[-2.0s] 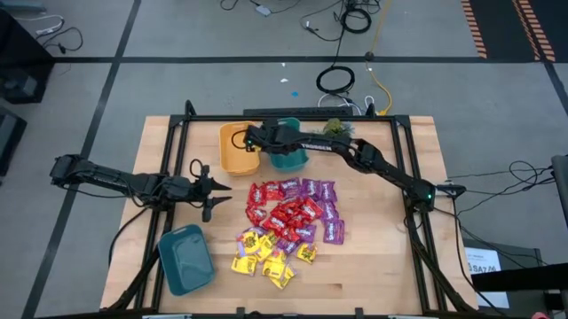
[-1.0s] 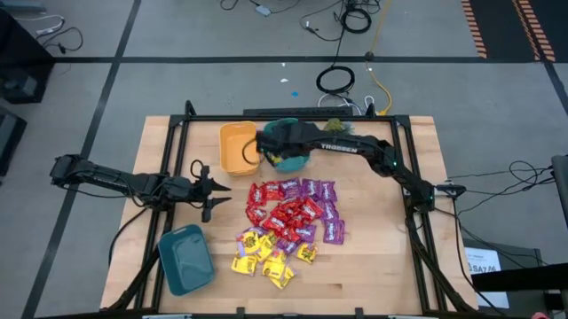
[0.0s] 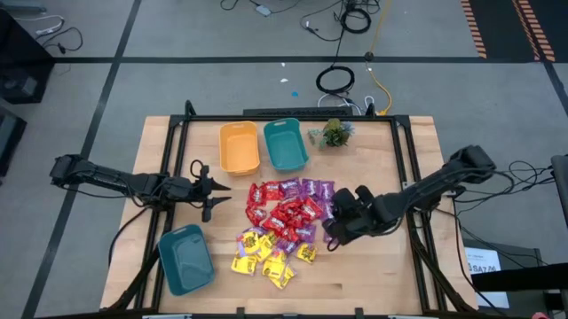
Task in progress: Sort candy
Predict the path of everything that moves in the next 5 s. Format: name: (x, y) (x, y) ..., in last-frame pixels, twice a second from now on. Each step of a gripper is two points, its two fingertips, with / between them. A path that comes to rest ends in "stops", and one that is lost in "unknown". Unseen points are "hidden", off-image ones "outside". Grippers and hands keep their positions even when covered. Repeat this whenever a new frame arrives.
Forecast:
robot's left gripper: (231, 189)/(232, 198) (230, 179)/(232, 187) (222, 153)/(223, 159) (217, 144)/(221, 150) (200, 131)/(210, 143) (199, 130)/(208, 140) (213, 151)/(222, 156) (199, 183)/(210, 184) (195, 228)/(207, 228) (181, 244)/(194, 248) (176, 221)/(186, 229)
robot's right gripper: (330, 206)/(332, 205) (327, 202)/(328, 201) (329, 199)/(330, 197) (351, 192)/(352, 190) (350, 179)/(351, 178) stops

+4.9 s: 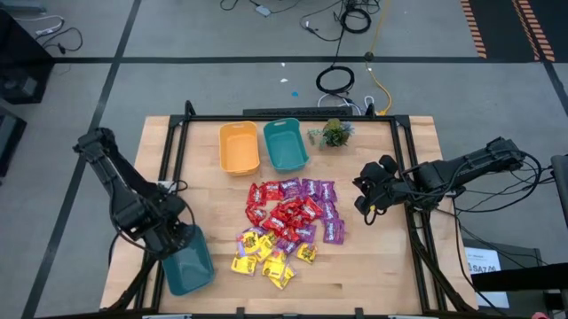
orange plastic bin: (239, 148) (239, 148) (239, 148) (239, 148) (239, 148) (239, 148) (239, 148) (239, 148) (240, 147) (244, 147) (255, 145)
dark blue plastic bin: (186, 260) (186, 260) (188, 262) (205, 257) (217, 237) (240, 195) (221, 146) (201, 127) (201, 142) (204, 154) (218, 155)
robot's left gripper: (174, 223)/(186, 230) (178, 224)/(186, 234) (185, 231)/(186, 233) (190, 231)/(190, 232) (204, 208)/(204, 208) (229, 162)/(230, 162) (218, 114)/(218, 114) (192, 98)/(192, 99) (186, 126)/(187, 127) (201, 132)/(201, 132) (220, 131)/(220, 132)
robot's right gripper: (353, 182)/(354, 180) (353, 181)/(354, 180) (353, 181)/(354, 180) (353, 181)/(354, 180) (353, 181)/(354, 180) (352, 178)/(353, 177) (347, 179)/(349, 178) (337, 182)/(338, 181) (337, 181)/(338, 180) (335, 181)/(336, 180) (332, 180)/(333, 178)

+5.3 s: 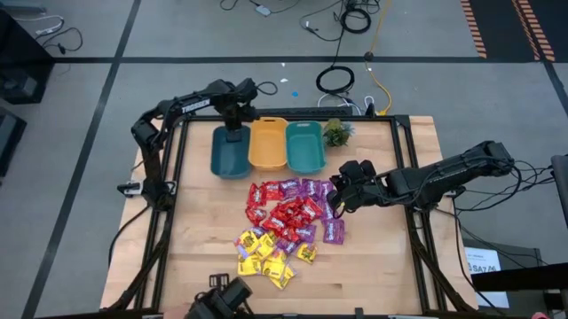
robot's left gripper: (235, 128)/(235, 129) (223, 133)/(224, 134) (225, 131)/(226, 134) (223, 126)/(224, 130) (234, 124)/(235, 128) (224, 150)/(225, 153) (214, 159)/(216, 162) stops
robot's right gripper: (330, 178)/(331, 177) (330, 178)/(331, 177) (330, 178)/(331, 177) (328, 170)/(330, 169) (313, 152)/(314, 151) (278, 150)/(279, 148) (269, 164)/(269, 154) (267, 171)/(268, 161) (265, 168)/(265, 168) (267, 172)/(267, 172) (267, 173)/(267, 173)

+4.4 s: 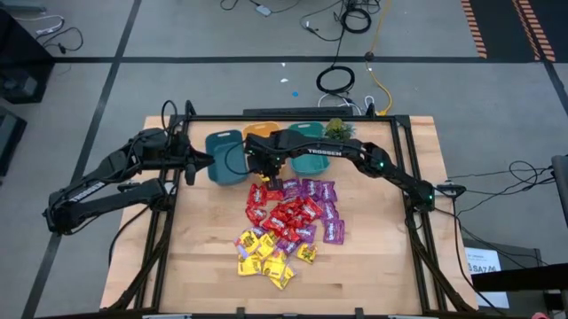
robot's left gripper: (214, 157)/(215, 161) (214, 157)/(215, 160) (214, 156)/(215, 160) (213, 156)/(215, 159) (214, 155)/(215, 160) (214, 155)/(215, 160) (214, 155)/(215, 160) (212, 152)/(214, 156) (201, 135)/(205, 138) stops
robot's right gripper: (265, 171)/(265, 171) (267, 173)/(267, 173) (266, 173)/(265, 170) (279, 156)/(279, 151) (285, 153)/(285, 148) (302, 154)/(302, 150) (325, 135)/(327, 131) (328, 124)/(331, 120) (329, 119)/(332, 114) (315, 132)/(318, 128) (313, 159)/(315, 154)

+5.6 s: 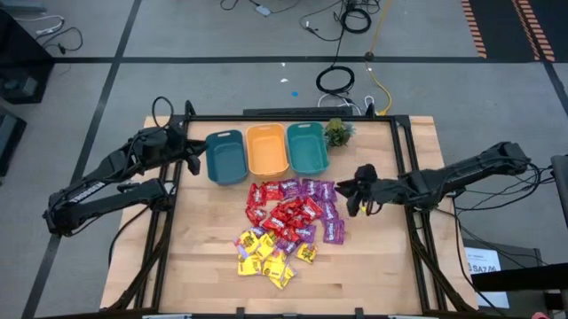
purple candy packet: (327, 191) (327, 191) (327, 191) (327, 191) (327, 191) (326, 190) (326, 185) (329, 176) (321, 155) (315, 146) (319, 153)
robot's left gripper: (207, 143)/(210, 146) (218, 150)/(220, 154) (236, 167)/(238, 172) (252, 180)/(254, 185) stops
robot's right gripper: (335, 188)/(337, 185) (336, 188)/(338, 184) (335, 191)/(337, 187) (337, 190)/(341, 185) (336, 191)/(345, 182) (325, 189)/(335, 181) (332, 186)/(332, 185) (336, 174)/(336, 174) (328, 150)/(328, 150) (317, 135)/(317, 135) (314, 133)/(319, 130)

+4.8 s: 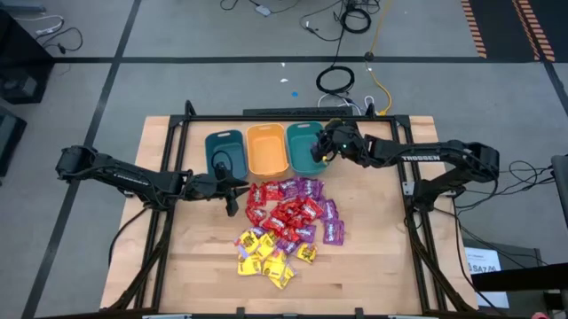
red candy packet: (292, 205) (292, 205) (292, 205) (292, 205) (292, 205) (292, 204) (289, 200) (283, 191) (268, 159) (269, 142) (271, 151)
robot's right gripper: (316, 133)/(319, 131) (312, 135)/(317, 132) (318, 143)/(322, 139) (327, 175)/(330, 170) (316, 199)/(318, 193) (301, 206)/(302, 200) (291, 202)/(292, 199) (289, 189)/(289, 189) (269, 153)/(269, 153) (268, 139)/(270, 137) (271, 143)/(275, 135)

